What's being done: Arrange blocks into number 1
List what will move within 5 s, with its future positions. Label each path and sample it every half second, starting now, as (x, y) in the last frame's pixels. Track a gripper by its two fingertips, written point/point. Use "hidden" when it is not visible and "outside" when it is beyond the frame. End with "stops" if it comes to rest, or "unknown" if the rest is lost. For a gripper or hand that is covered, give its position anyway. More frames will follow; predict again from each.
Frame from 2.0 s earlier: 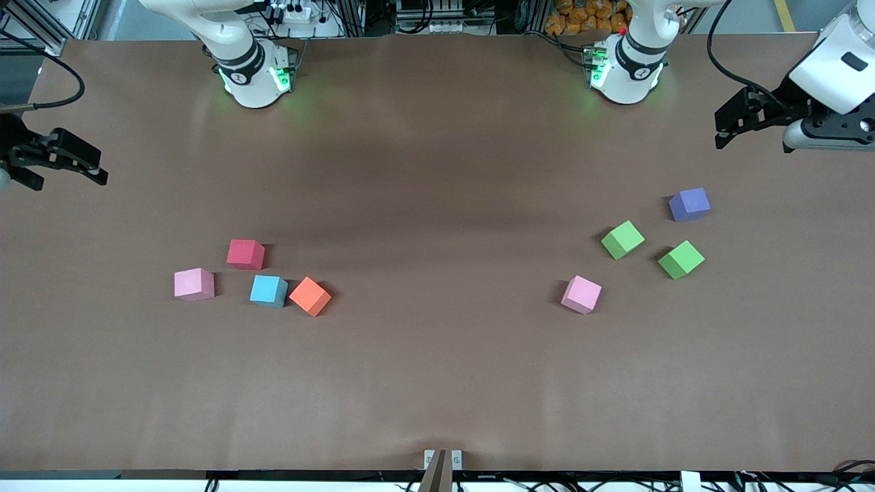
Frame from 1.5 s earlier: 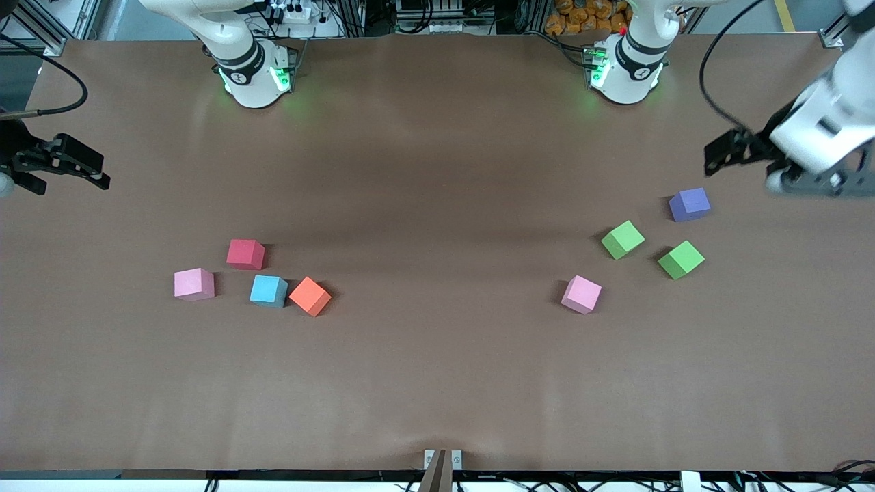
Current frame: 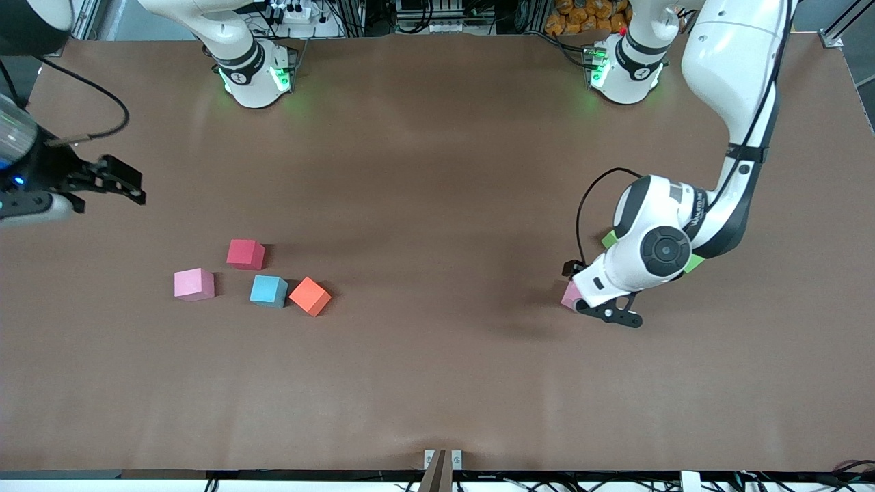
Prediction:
pink block: (581, 294) (581, 294) (581, 294) hidden hidden hidden hidden hidden hidden (439, 134) (437, 137)
robot's left gripper: (571, 278)/(610, 288) (560, 283)/(596, 294) (562, 285)/(598, 297) (567, 287)/(602, 300) (564, 290)/(589, 299) (549, 288)/(574, 293) (509, 265)/(534, 263) (464, 219)/(488, 214) (439, 162)/(463, 160) (425, 127)/(447, 127) (426, 136)/(448, 136)
robot's right gripper: (88, 209)/(144, 201) (156, 237)/(205, 234) (200, 258)/(244, 260) (237, 271)/(276, 277) (275, 269)/(308, 287) (284, 279)/(314, 299) (285, 285)/(314, 305) (286, 291)/(315, 311) (295, 290)/(324, 308) (297, 294)/(324, 310) (300, 298)/(320, 309)

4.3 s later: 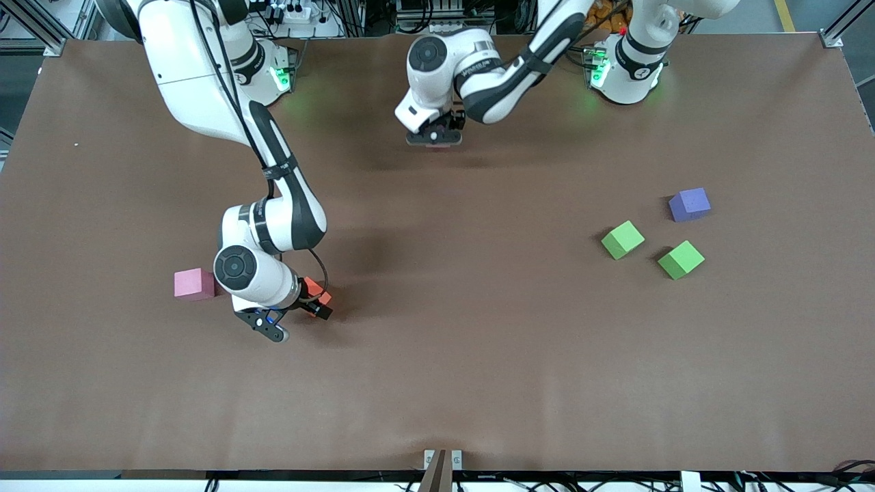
orange block: (310, 297) (313, 297) (309, 302) (303, 300) (355, 269) (388, 250) hidden (434, 183) (434, 173) (435, 163) (435, 163)
robot's left gripper: (425, 131)/(448, 131) (427, 134)/(448, 134) (421, 135)/(450, 135) (426, 152)/(460, 149) (495, 219)/(528, 203) (568, 249)/(599, 229) (615, 253)/(645, 233) (615, 248)/(644, 229) (610, 248)/(639, 230) (610, 248)/(638, 232) (608, 247)/(631, 234)
robot's right gripper: (296, 292)/(325, 311) (301, 297)/(321, 309) (297, 303)/(318, 311) (283, 306)/(308, 307) (328, 282)/(354, 282) (396, 233)/(421, 234) (414, 202)/(437, 200) (419, 178)/(441, 177) (424, 164)/(446, 164) stops

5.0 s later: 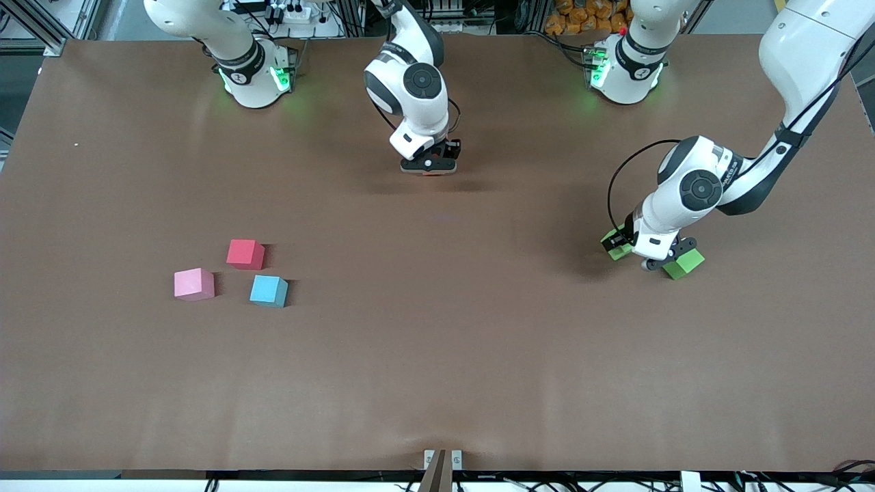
green block: (622, 239) (622, 243) (588, 242) (536, 228) (476, 204) (445, 193) (440, 192) (437, 184) stops
robot's left gripper: (608, 247)/(631, 234) (612, 248)/(632, 239) (586, 247)/(608, 241) (515, 227)/(537, 223) (456, 198)/(479, 196) (435, 191)/(457, 190) (428, 191)/(450, 190) (425, 182)/(446, 181) stops
robot's right gripper: (423, 161)/(444, 161) (418, 161)/(451, 161) (381, 181)/(417, 182) (306, 227)/(345, 231) (222, 262)/(263, 264) (224, 277)/(263, 280) (240, 290)/(277, 293) (245, 295)/(280, 297) (250, 297)/(284, 298) stops

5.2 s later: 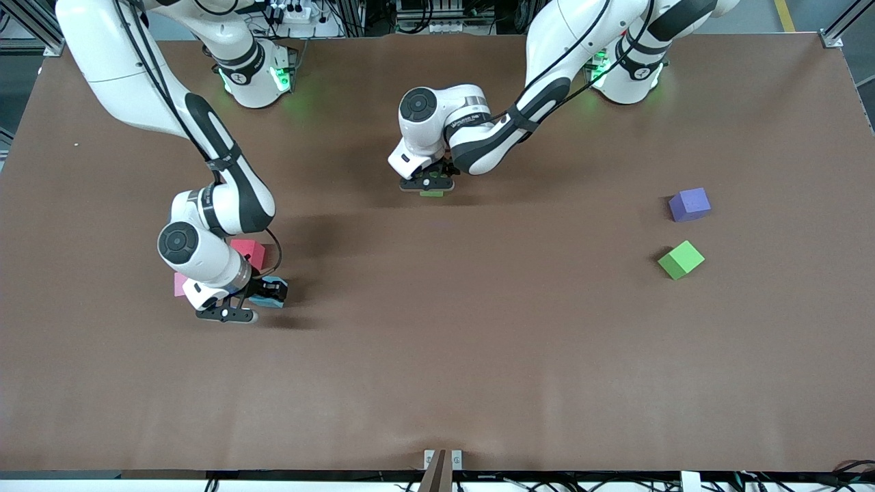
light blue block: (268, 291) (268, 291) (272, 294) (273, 294) (273, 295) (274, 294) (276, 294) (277, 294) (276, 298) (282, 299) (333, 277)
robot's left gripper: (415, 177)/(446, 177) (423, 194)/(457, 190) (486, 244)/(521, 229) (610, 294)/(638, 267) (680, 291)/(707, 263) (683, 281)/(710, 254) (672, 279)/(699, 253) (667, 278)/(693, 253) (668, 277)/(694, 251) (675, 271)/(702, 246) (670, 270)/(696, 246)
robot's right gripper: (256, 297)/(281, 298) (255, 299)/(281, 301) (261, 299)/(287, 301) (263, 299)/(290, 298) (238, 302)/(276, 294) (250, 299)/(286, 290) (258, 297)/(291, 289) (264, 296)/(289, 291) (266, 298)/(288, 293) (261, 301)/(285, 297) (319, 275)/(343, 274)

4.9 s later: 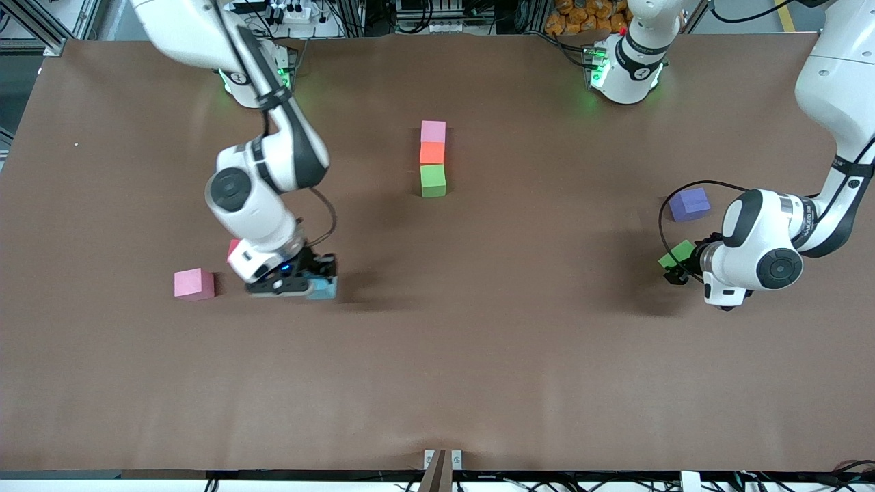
light blue block: (321, 283) (386, 248) (422, 214) (434, 200) (432, 202) (433, 201) (435, 209) (435, 209) hidden hidden hidden
green block: (681, 260) (684, 257) (669, 267) (616, 267) (537, 247) (516, 247) (517, 249) hidden (455, 245) (448, 239) (438, 231)
robot's left gripper: (670, 269)/(697, 245) (674, 267)/(692, 251) (661, 278)/(679, 263) (603, 274)/(626, 264) (519, 252)/(543, 247) (498, 251)/(522, 247) (500, 254)/(523, 249) (477, 251)/(501, 246) (442, 252)/(465, 247) (427, 241)/(449, 237) (421, 233)/(443, 231)
robot's right gripper: (306, 281)/(330, 280) (371, 243)/(395, 245) (412, 207)/(436, 209) (424, 194)/(447, 196) (421, 198)/(443, 200) (422, 196)/(446, 198) (417, 195)/(452, 197) (391, 208)/(427, 212) (326, 227)/(365, 234) (239, 239)/(282, 242) (153, 234)/(203, 232)

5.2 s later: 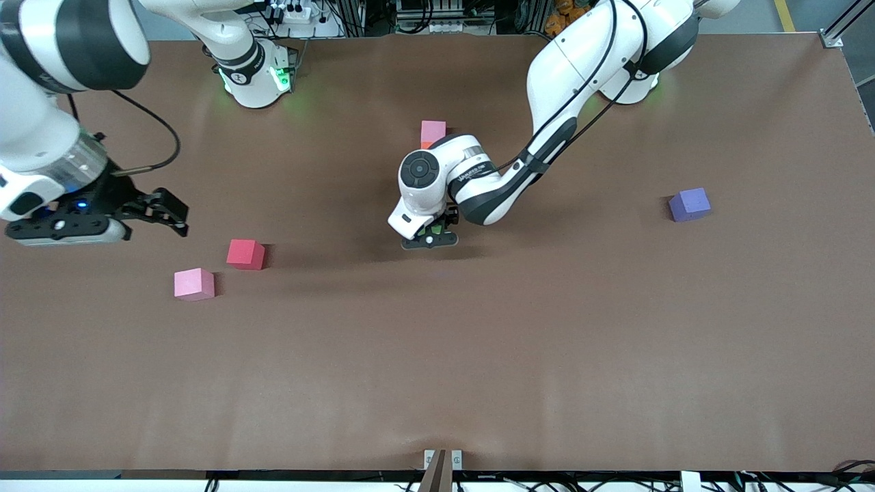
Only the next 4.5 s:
robot's left gripper: (415, 228)/(442, 226) (430, 246)/(465, 239) (503, 291)/(541, 273) (563, 300)/(603, 278) (560, 291)/(600, 270) (512, 256)/(549, 239) (478, 228)/(511, 216) (457, 212)/(490, 202) (456, 219)/(489, 211) (447, 224)/(481, 216)
robot's right gripper: (134, 236)/(186, 232) (79, 241)/(134, 237) (59, 242)/(116, 239) (60, 243)/(117, 240) (64, 243)/(120, 241) (63, 242)/(119, 240) (66, 233)/(121, 231) (77, 219)/(131, 216) stops

